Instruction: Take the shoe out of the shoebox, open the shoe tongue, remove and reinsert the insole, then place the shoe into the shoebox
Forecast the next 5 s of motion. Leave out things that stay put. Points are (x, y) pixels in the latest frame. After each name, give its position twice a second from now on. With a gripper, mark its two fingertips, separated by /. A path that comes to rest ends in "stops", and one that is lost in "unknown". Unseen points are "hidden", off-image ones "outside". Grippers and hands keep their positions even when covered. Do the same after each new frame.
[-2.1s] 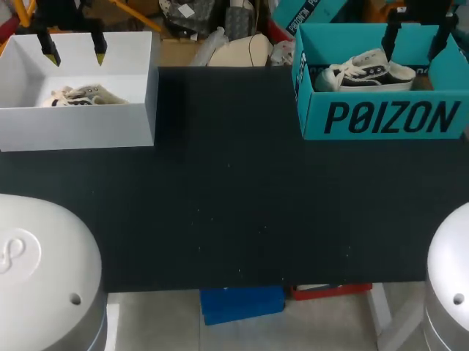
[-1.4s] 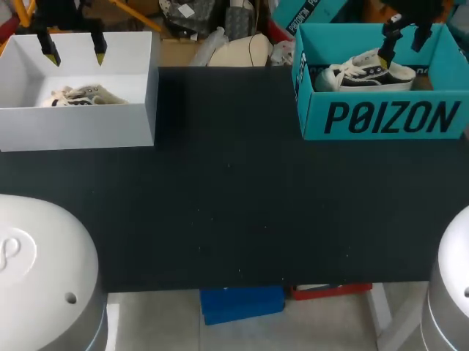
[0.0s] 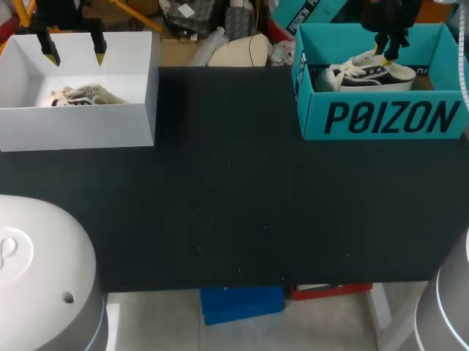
black and white canvas shoe: (366, 75) (366, 75) (366, 75) (370, 70) (376, 64) (381, 58) (385, 32) (317, 30) (248, 119) (236, 153) (224, 186)
robot's right gripper: (383, 66)/(378, 56) (379, 71)/(375, 62) (377, 77)/(374, 70) (374, 89)/(372, 81) (373, 85)/(373, 85) (386, 67)/(386, 67) (392, 34)/(392, 34) (322, 33)/(322, 33) (250, 124)/(250, 123) (224, 184)/(224, 184) (227, 195)/(229, 183)

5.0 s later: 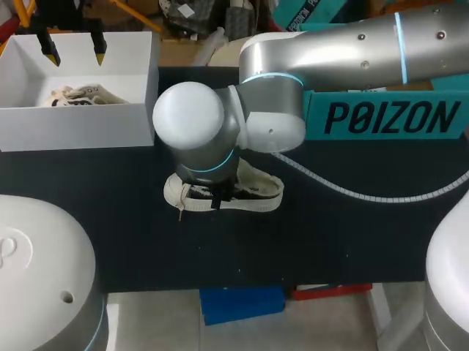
robot's right gripper: (227, 195)/(229, 183) (229, 177)/(228, 140) (259, 170)/(250, 135) (267, 169)/(257, 134) (275, 174)/(270, 138) (279, 185)/(282, 151) (277, 193)/(277, 161) (272, 195)/(272, 165) (264, 202)/(265, 173) (262, 208)/(264, 179) (261, 206)/(262, 181)

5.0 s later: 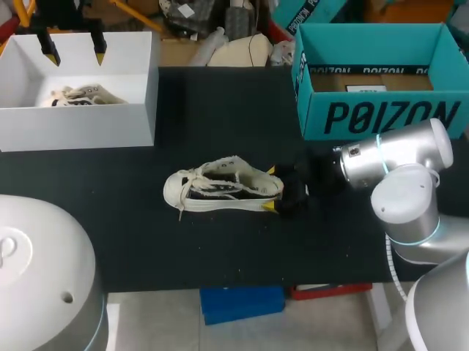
robot's left gripper: (60, 62)/(98, 63) (104, 68)/(143, 68) (152, 94)/(191, 100) (148, 97)/(187, 103) (179, 130)/(219, 137) (197, 159)/(233, 172) (208, 167)/(241, 183) (203, 172)/(234, 188) (214, 177)/(221, 181) (219, 166)/(220, 166) (192, 158)/(193, 158)

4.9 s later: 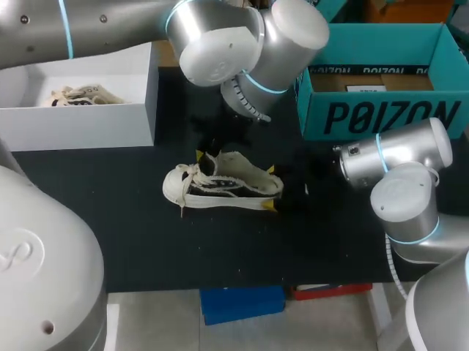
robot's left gripper: (199, 156)/(200, 156) (167, 160)/(183, 167) (132, 160)/(167, 175) (149, 157)/(180, 176) (186, 136)/(196, 145) (204, 143)/(204, 143) (207, 150)/(207, 150) (216, 158)/(216, 158) (228, 162)/(228, 162) (229, 177)/(229, 177) (232, 198)/(232, 198)

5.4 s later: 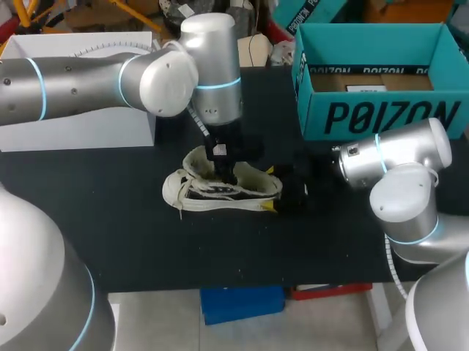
robot's left gripper: (233, 201)/(233, 201) (232, 204)/(232, 204) (234, 200)/(231, 206) (232, 197)/(230, 206) (230, 193)/(228, 205) (227, 194)/(226, 207) (226, 184)/(225, 200) (226, 195)/(225, 199) (231, 195)/(230, 196) (230, 183)/(230, 184) (230, 185)/(230, 185)

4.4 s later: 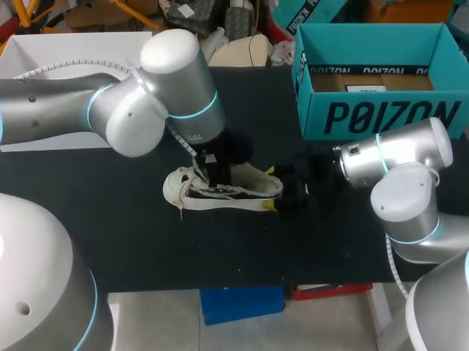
blue insole: (227, 189) (230, 186) (231, 186) (232, 187) (234, 187) (237, 185) (243, 178) (260, 151) (254, 125) (249, 113) (263, 114)
robot's left gripper: (230, 186)/(230, 187) (230, 181)/(229, 182) (236, 188)/(233, 197) (237, 184)/(234, 202) (249, 180)/(247, 198) (263, 183)/(262, 193) (269, 176)/(269, 179) (284, 144)/(283, 147) (275, 96)/(274, 98) (261, 95)/(260, 96) (271, 85)/(270, 86)

